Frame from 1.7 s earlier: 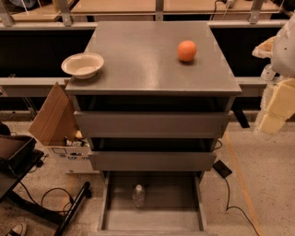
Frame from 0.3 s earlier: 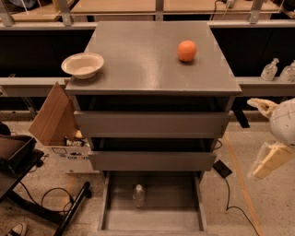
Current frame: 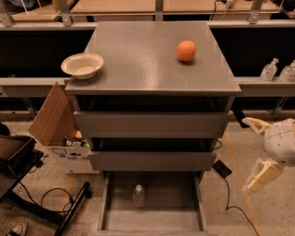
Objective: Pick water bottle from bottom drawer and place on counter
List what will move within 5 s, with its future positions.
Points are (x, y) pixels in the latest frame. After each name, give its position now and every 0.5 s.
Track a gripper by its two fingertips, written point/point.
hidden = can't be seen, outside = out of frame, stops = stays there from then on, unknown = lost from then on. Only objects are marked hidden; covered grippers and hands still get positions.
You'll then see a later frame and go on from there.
robot gripper: (243, 120)/(244, 191) (236, 128)/(236, 195) (218, 146)/(216, 207) (201, 166)/(197, 220) (194, 181)/(189, 230) (183, 181)/(179, 228) (172, 182)/(170, 226) (162, 182)/(161, 224) (153, 183)/(151, 222) (145, 182)/(142, 219) (140, 180)/(134, 212)

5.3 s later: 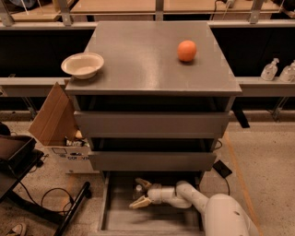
clear plastic water bottle: (139, 196) (136, 197) (135, 198) (133, 197) (129, 194) (125, 186) (121, 179) (121, 173) (121, 166) (123, 145) (123, 115)
robot gripper: (136, 180)/(130, 207) (134, 185)/(129, 201) (133, 187)/(129, 200) (131, 186)/(126, 198) (125, 182)/(121, 195) (122, 173)/(118, 186) (119, 164)/(114, 178) (119, 157)/(114, 171) (120, 150)/(114, 164) (122, 128)/(117, 141) (122, 98)/(117, 109)

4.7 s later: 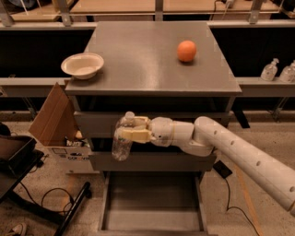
clear plastic water bottle: (124, 137) (123, 104) (123, 73) (121, 45) (124, 33) (135, 38) (142, 41) (146, 42) stops
robot gripper: (123, 120)/(118, 132) (122, 87)/(116, 97) (119, 56)/(113, 63) (115, 30)/(108, 32) (116, 19)/(108, 20) (128, 24)/(120, 26) (138, 27)/(130, 31) (143, 28)/(135, 33) (142, 29)/(134, 33) (143, 29)/(130, 36) (150, 28)/(122, 42)

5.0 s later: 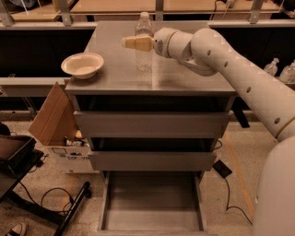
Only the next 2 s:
robot gripper: (150, 28)/(122, 42) (154, 24)/(125, 38) (177, 13)/(154, 24) (205, 5)/(189, 14) (226, 5)/(213, 17)

